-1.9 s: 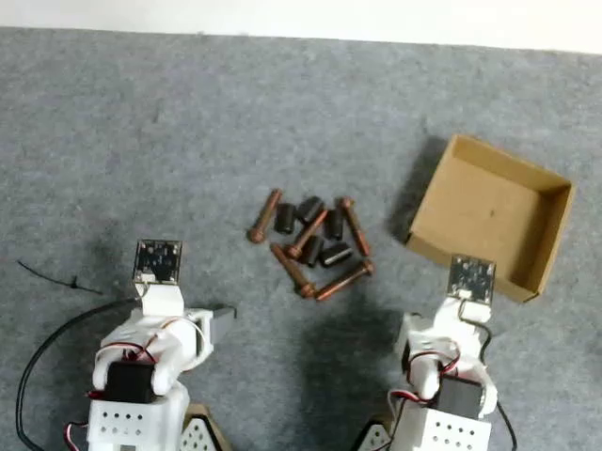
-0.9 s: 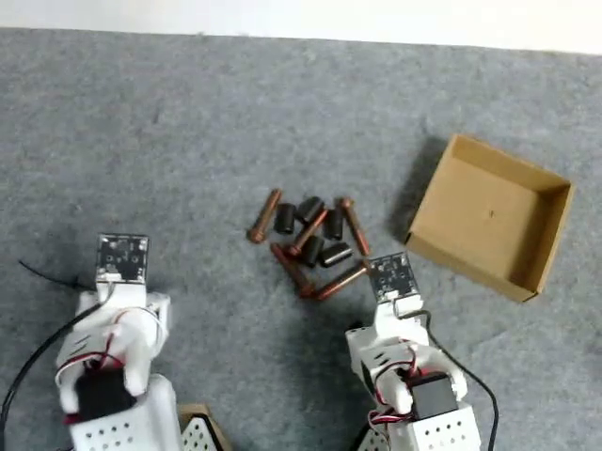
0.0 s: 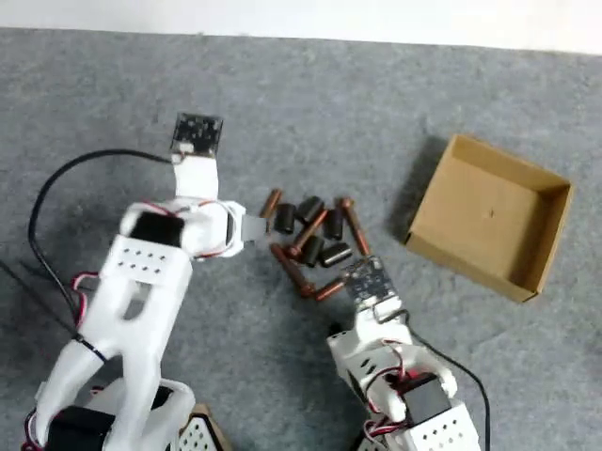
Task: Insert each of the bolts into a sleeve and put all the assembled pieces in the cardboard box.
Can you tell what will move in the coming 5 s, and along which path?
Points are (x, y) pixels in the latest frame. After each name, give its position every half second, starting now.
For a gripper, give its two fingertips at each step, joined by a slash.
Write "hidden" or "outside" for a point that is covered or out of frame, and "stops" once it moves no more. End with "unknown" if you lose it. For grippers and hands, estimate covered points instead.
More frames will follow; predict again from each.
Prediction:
copper bolt: (265, 215) (265, 215) (265, 215) (265, 215) (265, 215) (265, 215) (265, 215) (264, 215) (262, 215) (244, 228) (227, 242)
left gripper: (204, 225)/(267, 228) (190, 237)/(253, 232) (190, 233)/(253, 226) (190, 233)/(253, 226) (190, 233)/(253, 226) (197, 233)/(259, 229) (232, 231)/(286, 243) (246, 225)/(282, 237) (254, 218)/(269, 225) (237, 228)/(249, 237) (221, 238)/(230, 248)
right gripper: (371, 314)/(332, 328) (417, 280)/(384, 279) (354, 231)/(315, 241) (344, 227)/(309, 231) (343, 223)/(314, 226) (349, 226)/(330, 228) (365, 244)/(346, 247) (369, 248)/(349, 251) stops

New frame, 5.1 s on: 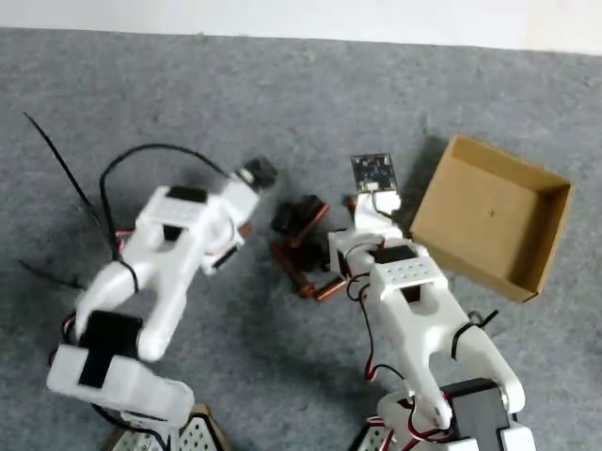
copper bolt: (223, 244) hidden (207, 245) (205, 256) (205, 256) (205, 256) (205, 256) (204, 260) (196, 274) (188, 263) (188, 238)
left gripper: (217, 240)/(226, 251) (209, 248)/(215, 260) (199, 244)/(202, 257) (190, 245)/(214, 261) (187, 243)/(242, 224) (183, 263)/(227, 237) (179, 274)/(207, 247) (179, 274)/(203, 251) (179, 271)/(189, 260) (168, 257)/(177, 247) (166, 222)/(180, 218)
right gripper: (369, 248)/(349, 251) (369, 248)/(349, 251) (369, 248)/(349, 251) (369, 248)/(349, 251) (369, 248)/(349, 251) (369, 248)/(349, 251) (369, 248)/(349, 251) (369, 248)/(349, 251) (363, 252)/(344, 256) (331, 267)/(314, 277) (294, 273)/(278, 285)

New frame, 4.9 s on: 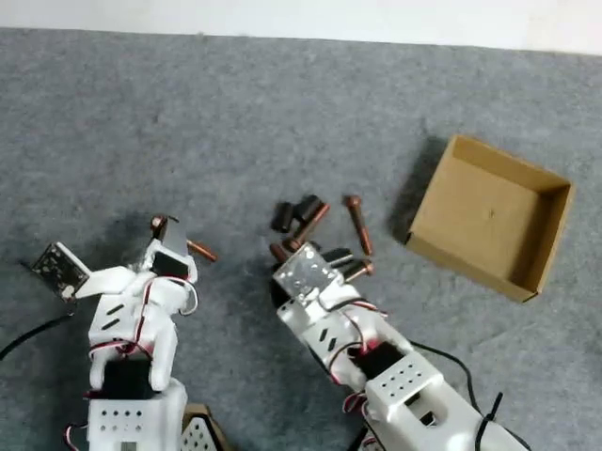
copper bolt: (183, 240) (204, 234) (209, 225) (233, 243) (242, 246) (245, 244) (245, 242) (259, 250) (274, 263) (291, 278) (316, 275)
black sleeve: hidden hidden (285, 279) (285, 279) (284, 281) (282, 283) (284, 280) (287, 276) (288, 277) (293, 280) (311, 271)
left gripper: (162, 224)/(176, 219) (184, 217)/(199, 213) (190, 208)/(205, 203) (215, 224)/(230, 219) (224, 226)/(239, 222) (228, 224)/(243, 219) (228, 224)/(243, 219) (242, 231)/(257, 227) (255, 246)/(271, 241) (255, 267)/(293, 255) (224, 256)/(294, 232)
right gripper: (294, 272)/(277, 284) (294, 279)/(279, 292) (291, 270)/(275, 282) (290, 268)/(274, 279) (288, 269)/(272, 281) (287, 271)/(271, 283) (289, 268)/(273, 280) (292, 265)/(275, 277) (294, 265)/(277, 278) (300, 269)/(284, 282) (317, 262)/(299, 273)

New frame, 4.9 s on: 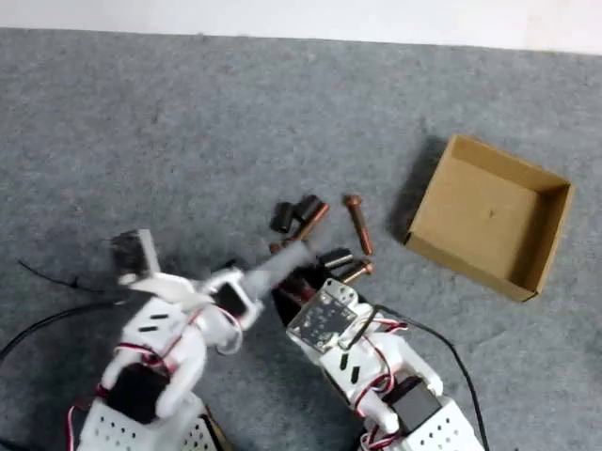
copper bolt: (297, 280) (393, 255) hidden hidden hidden (476, 235) stops
black sleeve: (292, 277) (389, 244) hidden hidden hidden (480, 227) stops
left gripper: (233, 263)/(310, 241) (187, 229)/(229, 195) (188, 230)/(217, 209) (188, 231)/(204, 224) (186, 230)/(198, 230) (182, 229)/(195, 229) stops
right gripper: (297, 268)/(279, 280) (398, 239)/(378, 244) (436, 234)/(415, 235) (474, 230)/(453, 225) (438, 241)/(414, 242) (352, 263)/(324, 276) (337, 261)/(317, 286) (333, 249)/(318, 277) (338, 248)/(324, 270) (340, 249)/(329, 266) (353, 262)/(339, 276)

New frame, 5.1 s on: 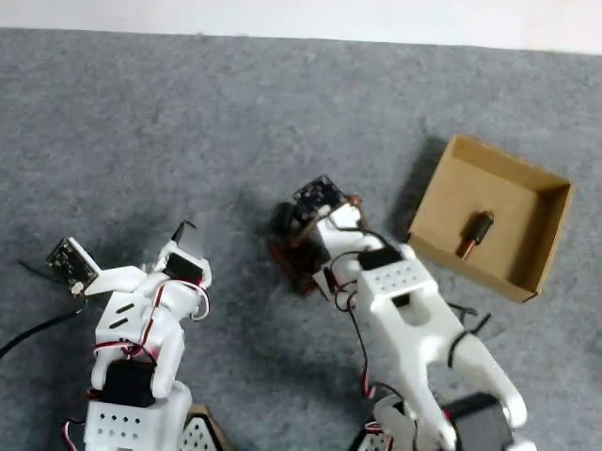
right gripper: (357, 265)/(341, 278) (380, 281)/(363, 291) (398, 293)/(380, 301) (396, 289)/(380, 304) (395, 290)/(377, 308) (396, 290)/(373, 309) (389, 280)/(363, 299) (383, 271)/(352, 288) (380, 278)/(357, 291) (379, 284)/(361, 293) (380, 283)/(362, 291)

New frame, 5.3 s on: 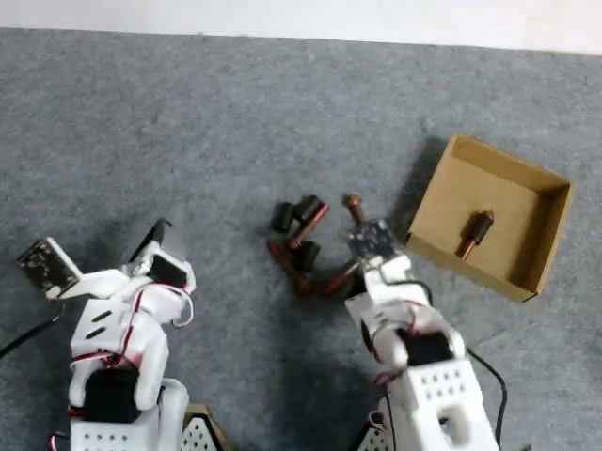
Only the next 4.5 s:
copper bolt: (291, 268) (291, 268) (291, 268) (291, 268) (291, 268) (286, 269) (250, 261) (206, 250) (201, 251) (201, 256)
left gripper: (158, 224)/(170, 223) (193, 260)/(216, 246) (252, 270)/(285, 258) (269, 270)/(301, 257) (275, 267)/(300, 259) (277, 267)/(293, 262) (241, 257)/(252, 261) (197, 245)/(203, 258) (191, 243)/(192, 258) (182, 240)/(239, 240)
right gripper: (381, 281)/(362, 288) (375, 263)/(357, 270) (375, 261)/(356, 267) (374, 260)/(356, 267) stops

